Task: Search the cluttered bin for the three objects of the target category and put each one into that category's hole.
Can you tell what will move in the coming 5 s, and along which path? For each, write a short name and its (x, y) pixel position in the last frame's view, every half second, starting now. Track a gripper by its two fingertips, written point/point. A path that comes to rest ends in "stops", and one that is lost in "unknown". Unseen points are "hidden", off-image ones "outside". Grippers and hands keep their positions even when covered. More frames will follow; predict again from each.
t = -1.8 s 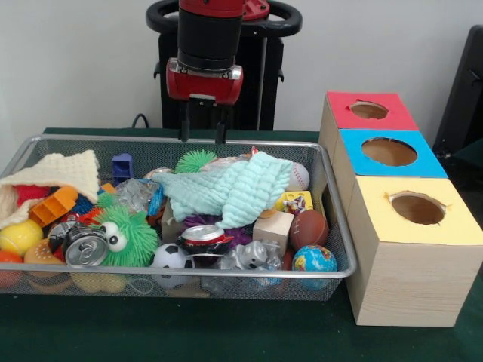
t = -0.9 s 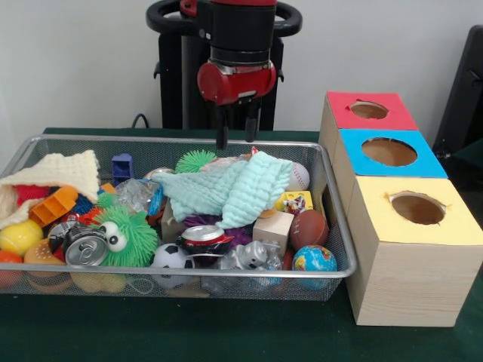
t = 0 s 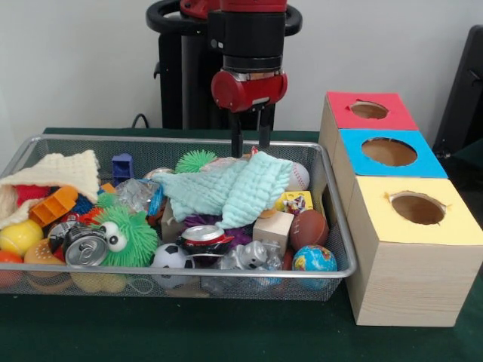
gripper: (260, 148)/(242, 155) (255, 148)/(238, 154) (240, 148)/(222, 154) (242, 153)/(224, 158) (237, 156)/(218, 162) (235, 155)/(216, 160) (239, 155)/(220, 161) (245, 157)/(225, 163) (248, 158)/(230, 164) (246, 161)/(242, 163) (246, 156)/(246, 156)

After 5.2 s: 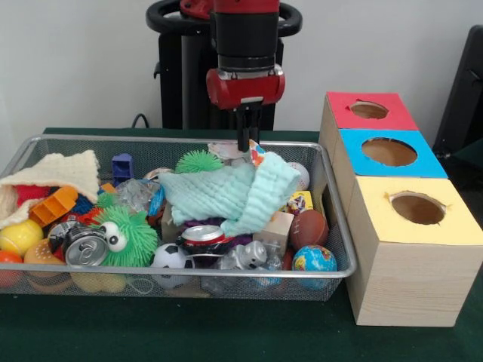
crumpled polka-dot paper: (243, 164) (241, 149) (245, 145) (273, 138) (320, 122) (368, 103) (404, 125) (414, 175) (424, 189) (429, 194) (415, 199)
mint green cloth: (233, 193) (237, 199) (244, 213) stops
gripper: (246, 150)/(246, 150) (239, 122)/(239, 122) (235, 109)/(235, 109) (271, 99)/(271, 99) (322, 72)/(322, 72) (376, 45)/(376, 45) (418, 76)/(418, 76) (426, 139)/(426, 139) (431, 167)/(431, 167) (450, 179)/(450, 179) (439, 193)/(439, 193)

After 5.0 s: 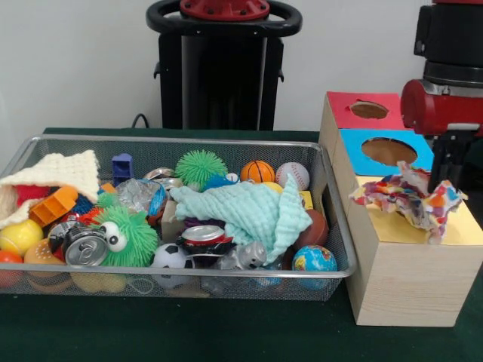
crumpled polka-dot paper: (415, 199) (372, 213) (375, 220) (400, 216) (423, 204) (399, 203) (363, 205) (358, 208) (379, 200) (384, 190) (386, 196)
gripper: (435, 193)/(435, 193) (360, 196)/(360, 196) (349, 212)/(349, 212) (422, 229)/(422, 229) (446, 221)/(446, 221) (362, 212)/(362, 212) (323, 212)/(323, 212) (333, 219)/(333, 219) (370, 211)/(370, 211) (368, 198)/(368, 198) (373, 213)/(373, 213)

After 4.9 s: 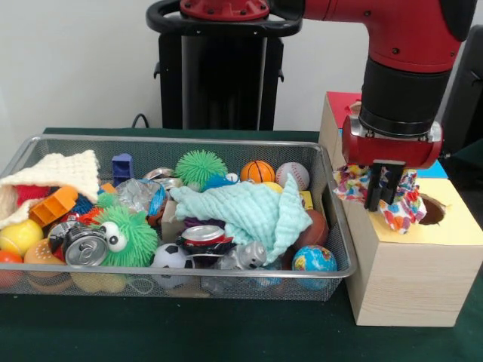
crumpled polka-dot paper: (384, 194) (392, 203) (406, 199) (414, 192) (411, 187) (408, 190) (404, 192) (405, 194) (406, 195) (408, 193) (410, 190)
gripper: (371, 210)/(371, 210) (386, 226)/(386, 226) (414, 225)/(414, 225) (430, 218)/(430, 218) (422, 210)/(422, 210) (404, 213)/(404, 213) (391, 225)/(391, 225) (390, 246)/(390, 246) (418, 247)/(395, 245) (419, 241)/(394, 238) (421, 228)/(394, 226)

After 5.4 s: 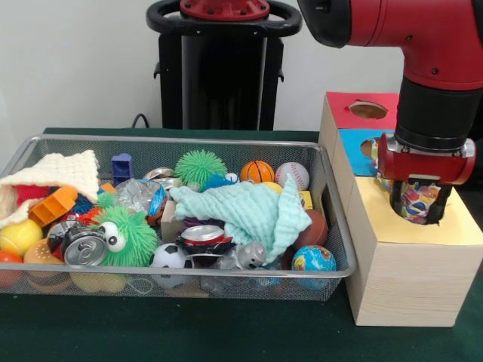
crumpled polka-dot paper: (411, 190) (412, 189) (413, 188) (414, 183) (416, 185) (417, 189) (404, 182) (395, 179) (419, 173) (442, 160) (446, 145)
gripper: (419, 224)/(393, 222) (419, 222)/(392, 220) (421, 216)/(394, 214) (422, 206)/(394, 204) (421, 206)/(394, 204) (395, 202)/(395, 202) (383, 191)/(383, 191) (380, 183)/(380, 183) (408, 177)/(408, 177) (440, 158)/(440, 158) (438, 131)/(438, 131)

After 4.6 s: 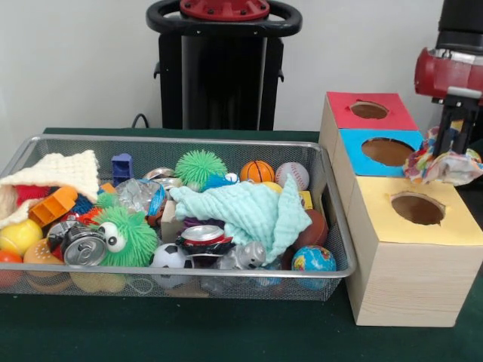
crumpled polka-dot paper: (445, 158) (446, 144) (413, 134) (399, 127) (432, 144) (446, 176) (416, 209) (402, 217) (420, 201) (440, 185) (439, 192)
gripper: (438, 160)/(438, 160) (439, 134)/(439, 134) (408, 122)/(408, 122) (378, 104)/(378, 104) (405, 115)/(405, 115) (440, 145)/(440, 145) (412, 182)/(412, 182) (382, 202)/(382, 202) (397, 186)/(397, 186) (430, 160)/(430, 160) (435, 170)/(435, 170)

